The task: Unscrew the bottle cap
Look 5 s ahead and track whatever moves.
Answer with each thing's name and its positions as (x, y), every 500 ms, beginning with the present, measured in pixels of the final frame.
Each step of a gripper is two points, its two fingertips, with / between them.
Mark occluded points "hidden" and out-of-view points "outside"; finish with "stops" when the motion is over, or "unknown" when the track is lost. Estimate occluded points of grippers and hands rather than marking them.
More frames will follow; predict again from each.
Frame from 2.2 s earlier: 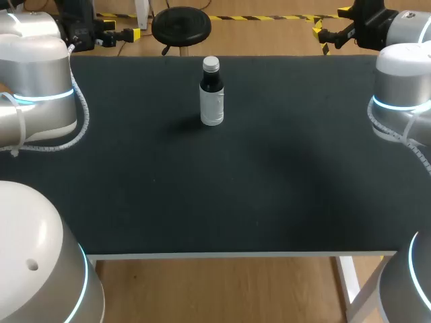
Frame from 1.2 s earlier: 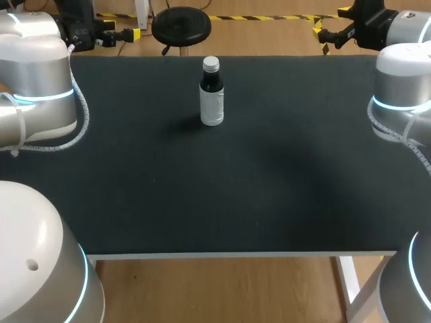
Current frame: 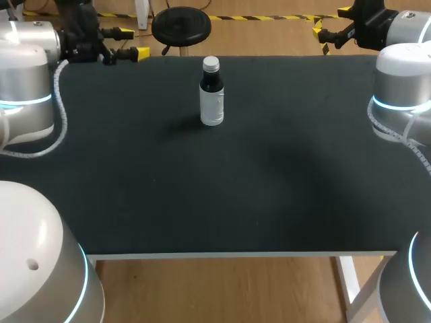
robot's left gripper: (135, 33)/(148, 47) (149, 44)/(155, 63) (158, 50)/(160, 69) (159, 51)/(160, 69) (163, 53)/(163, 73) (177, 62)/(174, 82) (193, 63)/(190, 82) (203, 62)/(198, 81) (212, 63)/(206, 83) (218, 64)/(211, 83) (222, 63)/(215, 83)

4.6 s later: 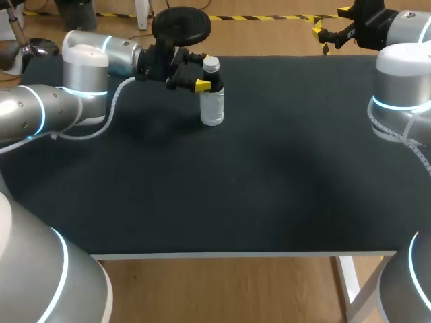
robot's right gripper: (313, 29)/(335, 12) (313, 29)/(335, 12) (313, 29)/(335, 12) (313, 29)/(335, 12) (313, 29)/(335, 12) (309, 30)/(330, 13) (293, 35)/(306, 19) (270, 49)/(280, 32) (270, 49)/(279, 32) (250, 53)/(259, 35) (229, 60)/(240, 42)

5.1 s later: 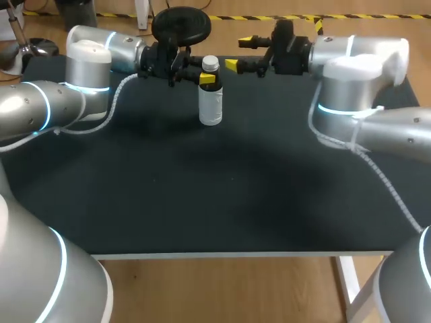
robot's right gripper: (226, 61)/(237, 43) (215, 60)/(229, 42) (206, 62)/(223, 44) (199, 63)/(217, 47) (195, 67)/(215, 51) (194, 65)/(214, 51) (194, 63)/(213, 49) (200, 59)/(209, 53) (200, 60)/(208, 54) (203, 60)/(209, 53) (203, 61)/(206, 52)

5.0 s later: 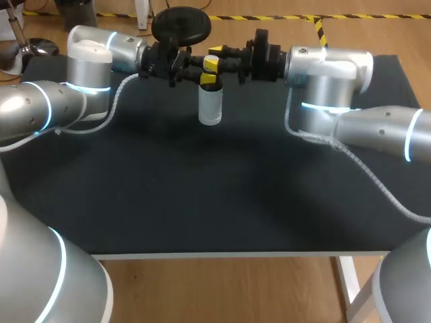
robot's right gripper: (203, 61)/(206, 52) (203, 63)/(202, 55) (205, 64)/(201, 57) (205, 66)/(199, 59) (205, 66)/(198, 57) (216, 63)/(201, 45) (218, 52)/(204, 34) (219, 52)/(206, 35) (216, 53)/(206, 38) (211, 53)/(208, 37) (205, 55)/(211, 36)

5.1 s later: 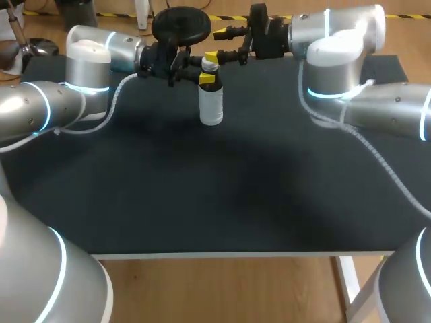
robot's right gripper: (204, 55)/(211, 37) (199, 57)/(214, 39) (195, 60)/(212, 43) (194, 63)/(212, 47) (195, 65)/(212, 49) (197, 61)/(209, 51) (198, 60)/(206, 54) (199, 62)/(204, 54) (205, 63)/(206, 54) (204, 66)/(201, 57) (204, 68)/(198, 60)

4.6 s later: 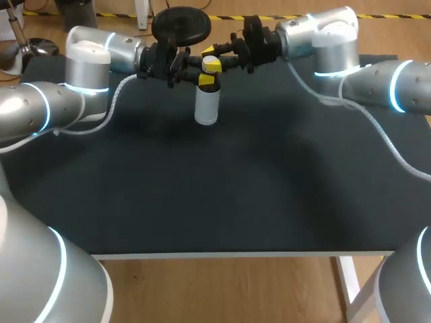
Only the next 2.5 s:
white bottle cap: (211, 63) (210, 63) (209, 64) (207, 64) (217, 59) (224, 55)
robot's right gripper: (204, 66)/(200, 58) (204, 69)/(198, 61) (206, 67)/(199, 59) (204, 67)/(197, 60) (206, 65)/(199, 57) (227, 58)/(220, 49)

